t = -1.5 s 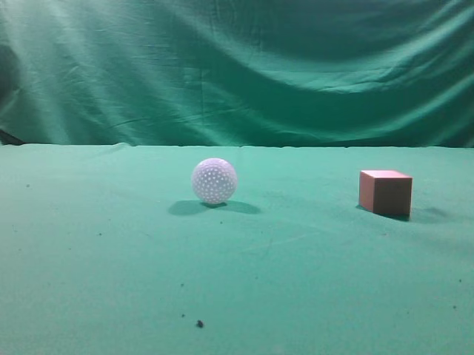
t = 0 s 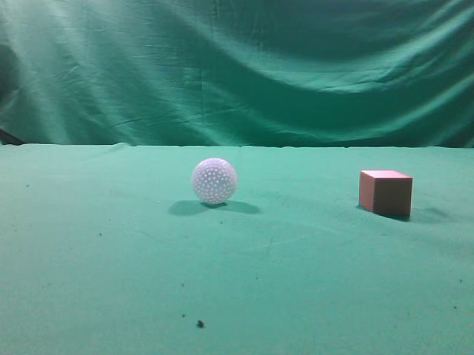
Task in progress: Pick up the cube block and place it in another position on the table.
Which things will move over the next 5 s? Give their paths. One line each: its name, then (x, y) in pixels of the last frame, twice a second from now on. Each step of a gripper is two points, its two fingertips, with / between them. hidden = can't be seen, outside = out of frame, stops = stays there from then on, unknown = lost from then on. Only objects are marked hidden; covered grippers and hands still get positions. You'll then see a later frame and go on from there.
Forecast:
red cube block: (385, 192) (385, 192) (385, 192) (385, 192) (385, 192) (366, 122) (362, 139) (358, 156) (356, 162) stops
black robot gripper: outside outside (446, 52)/(473, 59) (375, 125)/(425, 131) (344, 189)/(413, 190) (351, 131)/(388, 129) (346, 140)/(393, 139) (341, 149)/(398, 149) outside outside outside

